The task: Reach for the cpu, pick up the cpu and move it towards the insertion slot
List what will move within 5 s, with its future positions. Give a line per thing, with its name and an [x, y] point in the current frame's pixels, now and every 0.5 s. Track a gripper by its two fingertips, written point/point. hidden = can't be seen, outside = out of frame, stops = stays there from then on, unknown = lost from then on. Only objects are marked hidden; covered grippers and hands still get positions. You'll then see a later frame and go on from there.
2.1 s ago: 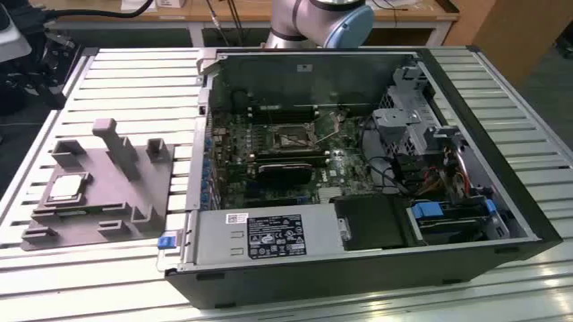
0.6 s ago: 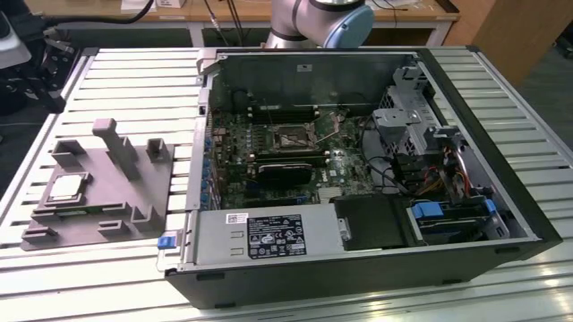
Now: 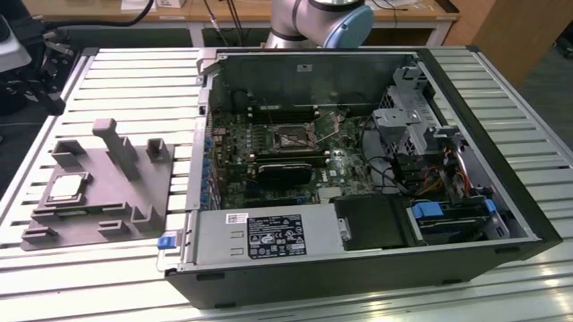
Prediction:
black robot gripper: [55, 115]/[62, 113] [55, 117]/[62, 115] [55, 121]/[62, 119] [56, 125]/[64, 123] [56, 130]/[63, 128] [55, 135]/[62, 133] [54, 140]/[62, 138] [54, 145]/[61, 143] [54, 149]/[61, 148] [53, 154]/[60, 152] [50, 158]/[57, 156]

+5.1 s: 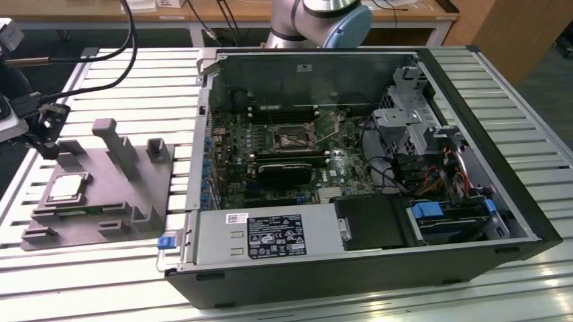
black robot gripper: [49, 158]/[56, 157] [48, 162]/[55, 161] [46, 167]/[53, 165] [47, 171]/[54, 169] [49, 176]/[57, 174] [52, 181]/[59, 179] [54, 185]/[61, 183] [56, 187]/[63, 186] stops

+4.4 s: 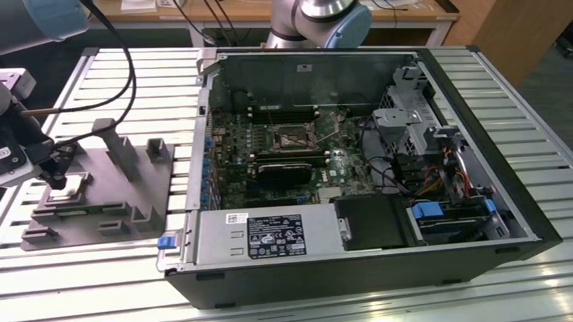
black robot gripper: [56, 189]/[64, 187] [57, 190]/[64, 188] [56, 191]/[66, 189] [54, 191]/[70, 188] [51, 191]/[73, 188] [49, 191]/[77, 188] stops

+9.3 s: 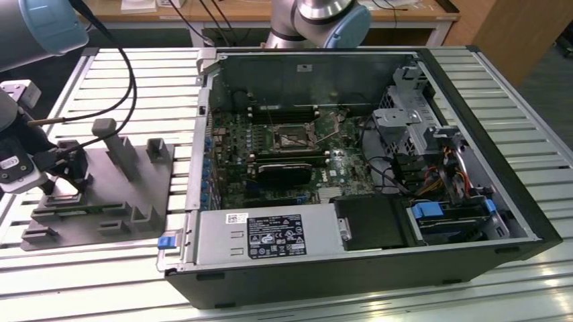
silver square CPU: [66, 187] [64, 184] [61, 182] [58, 179] [56, 176] [51, 173] [47, 169] [43, 165] [39, 160] [34, 156] [29, 151]
black robot gripper: [49, 194]/[81, 191] [46, 191]/[78, 189] [44, 189]/[76, 186] [41, 186]/[73, 183] [38, 184]/[71, 181] [34, 180]/[68, 177] [30, 176]/[64, 173] [25, 172]/[60, 168] [21, 166]/[57, 164] [16, 162]/[53, 159] [10, 157]/[48, 153]

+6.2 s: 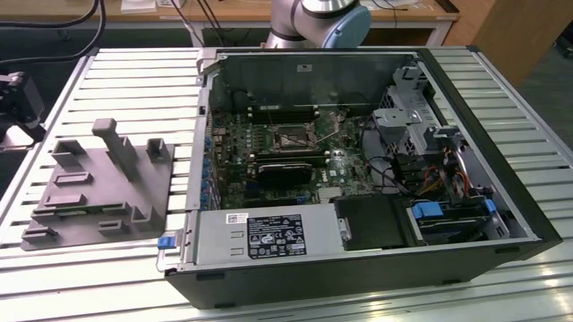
silver square CPU: [17, 138] [13, 132] [9, 126] [4, 120] [0, 114] hidden hidden hidden hidden hidden [5, 86]
black robot gripper: [0, 144]/[38, 140] [0, 138]/[32, 134] [0, 131]/[27, 127] [0, 125]/[22, 121] [0, 119]/[17, 115] outside outside outside outside [0, 90]/[9, 87] [0, 91]/[24, 88]

